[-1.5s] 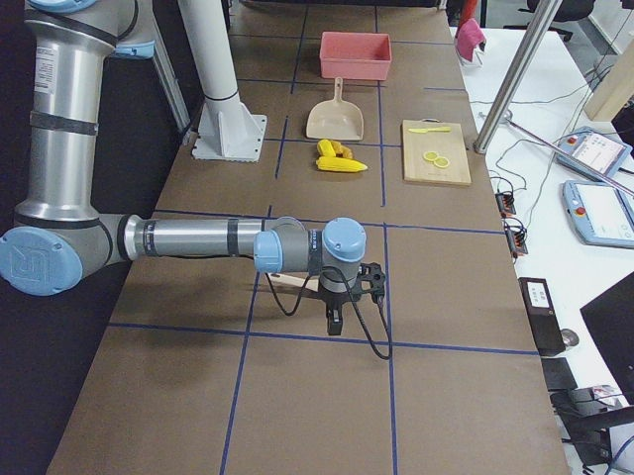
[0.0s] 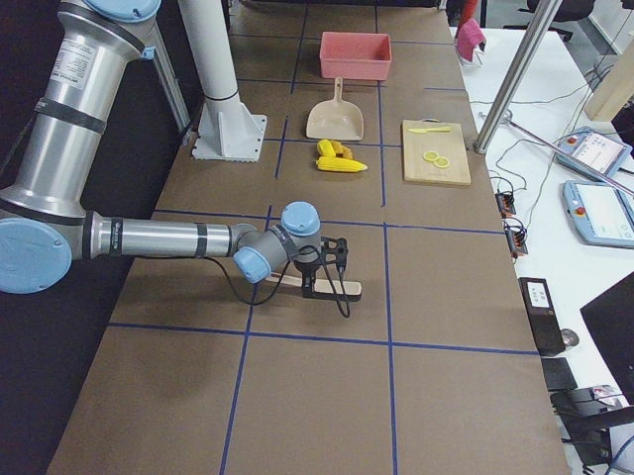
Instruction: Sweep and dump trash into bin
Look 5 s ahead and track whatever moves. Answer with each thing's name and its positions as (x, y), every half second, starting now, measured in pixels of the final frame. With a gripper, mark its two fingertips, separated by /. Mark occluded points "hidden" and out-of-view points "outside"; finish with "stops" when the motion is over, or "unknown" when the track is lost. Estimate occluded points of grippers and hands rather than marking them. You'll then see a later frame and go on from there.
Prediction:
beige hand brush with black bristles: (322, 288) (322, 288) (326, 274) (331, 259) (336, 243) (340, 236) (343, 231) (343, 228) stops
robot's left gripper: outside outside outside outside (389, 6)/(375, 13) (388, 29)/(370, 34) (376, 53)/(356, 55) (364, 68)/(344, 67) (352, 84)/(332, 82) (342, 96)/(322, 94) (339, 100)/(319, 98)
robot's right gripper: (313, 265)/(312, 293) (301, 273)/(300, 297) (298, 285)/(298, 292) (300, 275)/(300, 283) (312, 246)/(312, 253) (319, 234)/(320, 241) (320, 233)/(320, 239) (321, 229)/(322, 236) stops

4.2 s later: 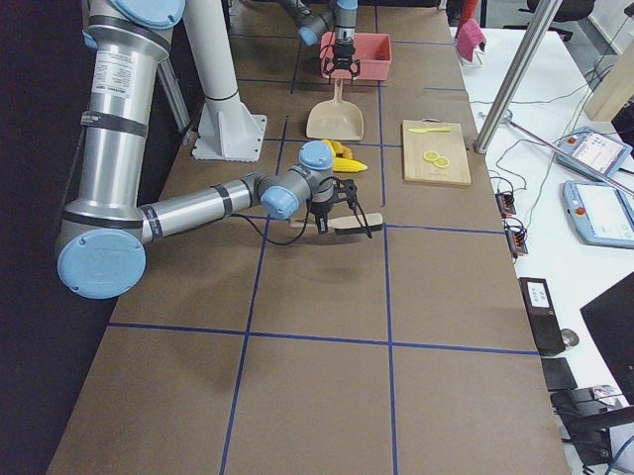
beige hand brush with black bristles: (344, 224) (344, 224) (344, 225) (344, 225) (344, 225) (344, 225) (343, 222) (339, 209) (335, 197) (331, 186) (327, 178)
beige dustpan: (335, 117) (335, 117) (334, 117) (333, 117) (333, 116) (345, 109) (351, 106) (347, 110) (343, 114) stops
robot's left gripper: (348, 89)/(328, 88) (340, 98)/(320, 96) (339, 101)/(319, 99) (337, 104)/(321, 102) (333, 106)/(326, 105) (347, 97)/(339, 96) (351, 94)/(343, 94) (347, 99)/(339, 98) (342, 103)/(334, 102) stops
robot's right gripper: (321, 226)/(322, 233) (321, 227)/(322, 234) (321, 227)/(322, 234) (321, 227)/(322, 234) (321, 227)/(322, 234) (321, 227)/(322, 234) (321, 224)/(322, 230) (320, 206)/(320, 212) (313, 192)/(313, 199) (310, 181)/(310, 187) (302, 174)/(301, 179)

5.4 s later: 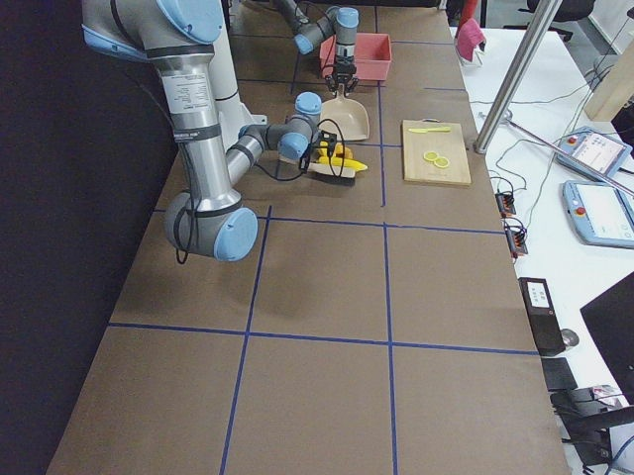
beige hand brush with black bristles: (324, 171) (325, 164) (326, 158) (328, 152) (329, 147) (331, 141) (332, 136) (334, 133) stops
yellow corn cob: (342, 163) (343, 158) (344, 153) (346, 148) (347, 142) (347, 135) (348, 129) (348, 124) (348, 121) stops
small yellow toy vegetable: (325, 148) (325, 145) (325, 141) (326, 137) (327, 132) (327, 127) (327, 122) (327, 120) stops
orange-brown toy ginger: (342, 150) (344, 147) (347, 143) (349, 139) (350, 133) (349, 127) (348, 121) (347, 118) (346, 116) stops
robot's right gripper: (305, 167)/(304, 172) (307, 159)/(306, 164) (309, 154)/(308, 159) (311, 150)/(310, 155) (313, 146)/(312, 151) (313, 139)/(312, 144) (316, 135)/(316, 140) stops

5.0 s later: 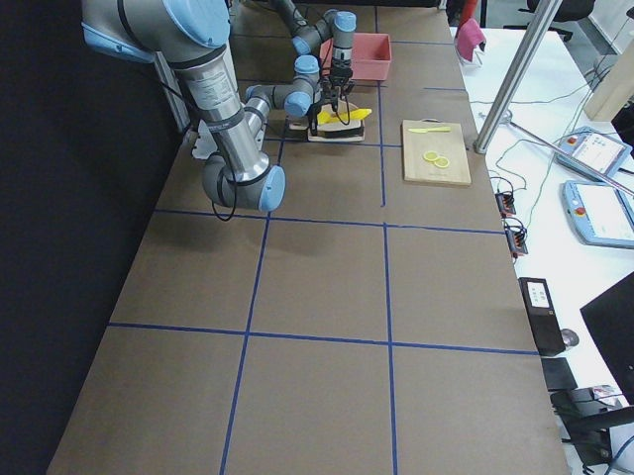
beige hand brush with black bristles: (331, 129) (331, 129) (331, 128) (328, 128) (328, 134) (330, 134) (333, 133) (336, 129) (338, 129) (339, 135) (340, 141)
beige dustpan: (337, 118) (337, 117) (337, 115) (338, 110) (340, 113) (340, 113) (341, 113) (341, 113) (345, 109) (352, 101) (360, 93)
yellow corn cob: (348, 117) (349, 117) (350, 116) (349, 117) (348, 126) (348, 127) (349, 126) (349, 125) (354, 120) (363, 110) (372, 101)
small yellow toy vegetable: (323, 117) (324, 116) (323, 115) (321, 114) (323, 118) (324, 118) (326, 117) (327, 116) (330, 111) (336, 104) (343, 96)
orange-brown toy ginger: (345, 113) (345, 113) (345, 112) (345, 111) (348, 115) (349, 115) (350, 115) (350, 114) (354, 110) (361, 102) (368, 94)
robot's left gripper: (337, 106)/(330, 105) (337, 105)/(330, 104) (338, 103)/(330, 102) (336, 99)/(328, 98) (336, 101)/(329, 100) (336, 101)/(329, 100) (337, 101)/(330, 101) (338, 102)/(330, 101) (339, 101)/(331, 101) (343, 97)/(336, 97) (354, 83)/(347, 83)
robot's right gripper: (314, 130)/(315, 135) (314, 130)/(315, 135) (315, 129)/(315, 134) (309, 134)/(310, 138) (311, 137)/(311, 141) (314, 136)/(314, 141) (317, 135)/(318, 140) (320, 132)/(320, 136) (320, 130)/(320, 135) (322, 140)/(322, 145) (320, 142)/(320, 146)

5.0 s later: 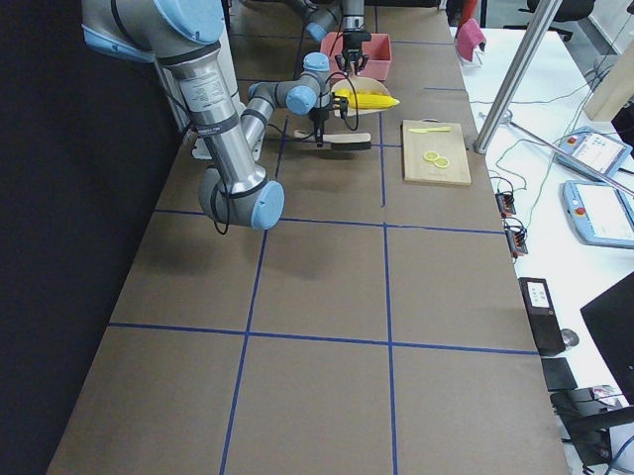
beige dustpan: (360, 93) (373, 72) (386, 51) (391, 37) (390, 30) (388, 23) (386, 19) (383, 17) (382, 14) (381, 10) (381, 5)
yellow corn cob: (372, 101) (386, 78) (399, 54) (404, 39) (400, 33) (397, 27) (395, 24) (392, 24) (387, 26) (381, 21) hidden
small yellow toy vegetable: (343, 96) (355, 75) (368, 54) (374, 40) (372, 33) (371, 26) (369, 22) (367, 20) (367, 17) stops
orange-brown toy ginger: (368, 94) hidden hidden hidden hidden (393, 18) (392, 17) (390, 15) (390, 13) (384, 23) hidden
robot's left gripper: (354, 83)/(347, 83) (366, 60)/(359, 60) (377, 42)/(370, 43) (384, 25)/(378, 25) (382, 18)/(375, 18) (380, 14)/(373, 14) (379, 13)/(373, 13) (379, 6)/(372, 7) (380, 2)/(374, 2) outside outside

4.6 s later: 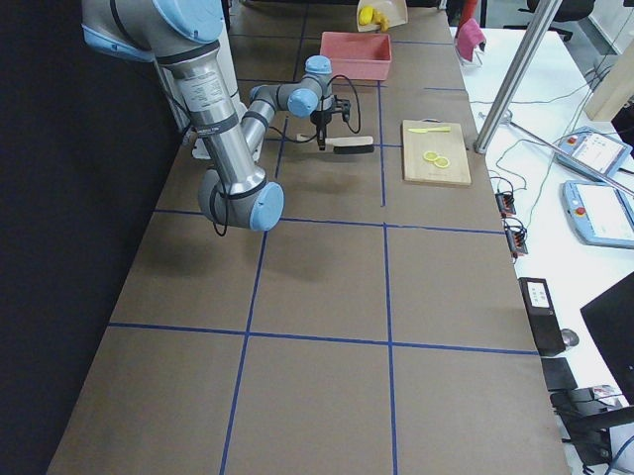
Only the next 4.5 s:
beige dustpan: (381, 9) (381, 4) (381, 2) (382, 3) (383, 4) (383, 7) (384, 9) (390, 6) (396, 2) (381, 26)
small yellow toy vegetable: (367, 15) (366, 12) (366, 10) (367, 25) (367, 42) (372, 48) (375, 53) (375, 53) (375, 53) hidden
orange-brown toy ginger: (383, 25) hidden hidden hidden hidden hidden (367, 58) (367, 58) (367, 58) hidden
robot's left gripper: outside outside outside outside outside outside outside outside outside (372, 16)/(365, 17)

